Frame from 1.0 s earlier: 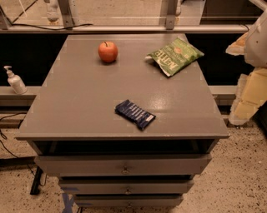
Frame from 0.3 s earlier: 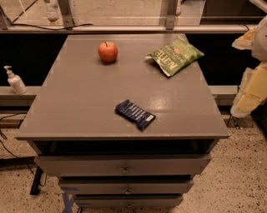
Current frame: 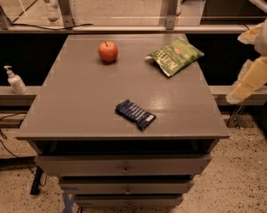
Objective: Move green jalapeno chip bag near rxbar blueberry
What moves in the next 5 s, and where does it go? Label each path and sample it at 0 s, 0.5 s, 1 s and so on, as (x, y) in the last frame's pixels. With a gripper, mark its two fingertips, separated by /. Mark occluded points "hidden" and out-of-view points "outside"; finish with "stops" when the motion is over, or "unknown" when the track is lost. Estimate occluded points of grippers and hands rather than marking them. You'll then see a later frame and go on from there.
green jalapeno chip bag: (175, 57) (175, 57) (175, 57) (175, 57) (175, 57) (176, 56) (182, 56) (181, 57) (179, 65) (179, 83) (179, 102)
robot gripper with yellow fingers: (230, 101)/(239, 38) (212, 83)/(232, 35) (195, 70)/(221, 34) (184, 62)/(210, 37) (177, 57)/(197, 42) (179, 56)/(190, 47) (189, 54)/(191, 50) (188, 52)/(190, 49) (184, 57)/(185, 53) (182, 75)/(183, 69) (181, 92)/(180, 85)

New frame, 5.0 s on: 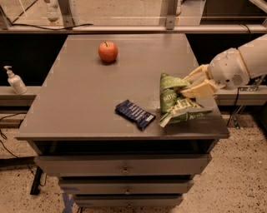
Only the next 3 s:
green jalapeno chip bag: (179, 102) (173, 108) (167, 111) (167, 111) (168, 114) stops
robot gripper with yellow fingers: (181, 92)/(180, 85) (175, 99)/(174, 90) (168, 102)/(167, 92) (167, 103)/(166, 90) (168, 109)/(164, 86) (185, 107)/(179, 72) (203, 105)/(194, 58)

